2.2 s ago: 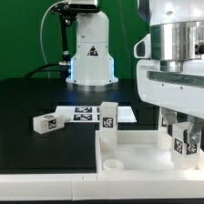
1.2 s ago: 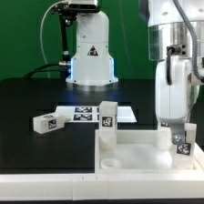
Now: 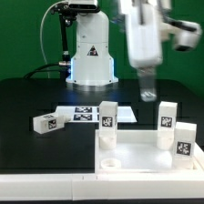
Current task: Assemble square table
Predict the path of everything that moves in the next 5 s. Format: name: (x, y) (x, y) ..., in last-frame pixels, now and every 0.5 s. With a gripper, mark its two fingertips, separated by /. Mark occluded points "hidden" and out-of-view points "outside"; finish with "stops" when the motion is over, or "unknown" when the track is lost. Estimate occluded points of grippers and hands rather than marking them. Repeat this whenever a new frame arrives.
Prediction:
gripper: (145, 95)/(147, 97) (124, 90)/(137, 89) (64, 99)/(87, 99) (51, 106)/(74, 106) (45, 108)/(67, 110) (45, 108)/(67, 110) (35, 106)/(54, 108) (27, 104)/(43, 106) (23, 112)/(42, 111) (22, 110)/(40, 110) (24, 109)/(40, 110)

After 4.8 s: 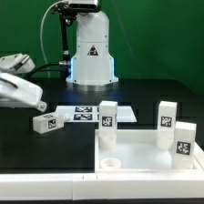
white table leg with tags: (51, 123) (51, 123) (52, 122) (52, 118) (45, 96) (44, 101) (61, 94) (82, 101) (108, 118) (114, 125) (114, 130)
gripper: (23, 109)/(40, 109) (32, 112)/(47, 118) (34, 119)/(51, 125) (38, 119)/(45, 122) (30, 95)/(38, 95) (49, 83)/(62, 81) (53, 81)/(68, 79) (77, 85)/(96, 84) (101, 103)/(120, 103) (105, 108)/(124, 108) (108, 114)/(127, 115)

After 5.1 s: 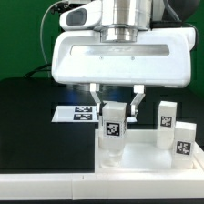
white table leg with tags: (114, 131) (109, 137) (110, 142) (109, 142) (109, 142) (110, 142) (113, 142) stops
gripper: (106, 115)/(125, 116) (101, 122)/(120, 124) (101, 128)/(121, 130) (90, 127)/(132, 131) (88, 120)/(130, 124) (91, 132)/(131, 136) (103, 132)/(119, 135) (106, 131)/(113, 136) (110, 131)/(110, 136) (110, 131)/(139, 139) (102, 131)/(145, 134)

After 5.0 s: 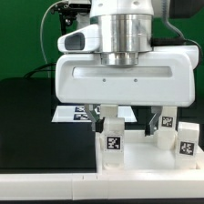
white table leg with tags: (114, 143) (119, 144) (118, 144) (116, 144) (115, 143) (112, 143) (110, 143) (112, 143) (114, 144) (115, 144) (116, 145)
gripper: (102, 131)/(145, 134) (111, 132)/(136, 134) (115, 132)/(128, 136) (117, 132)/(123, 137) (99, 134)/(133, 137) (87, 134)/(131, 133) (95, 134)/(123, 133) (101, 135)/(119, 136) (114, 132)/(121, 136) (113, 131)/(130, 138) (107, 131)/(144, 137)

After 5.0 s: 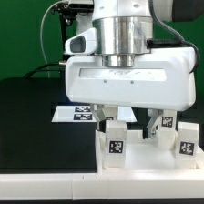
gripper: (107, 131)/(144, 137) (97, 131)/(140, 132) (106, 131)/(124, 133) (110, 127)/(114, 133) (107, 128)/(118, 139) (101, 132)/(135, 141) (97, 135)/(138, 138) (108, 135)/(125, 138) (112, 134)/(119, 140) (113, 132)/(117, 143) (96, 132)/(128, 139)

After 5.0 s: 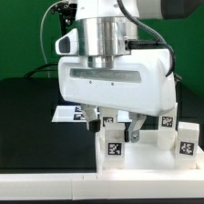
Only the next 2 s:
gripper: (96, 132)/(128, 139) (97, 138)/(141, 138) (105, 137)/(128, 139) (109, 136)/(118, 141) (114, 135)/(115, 141)

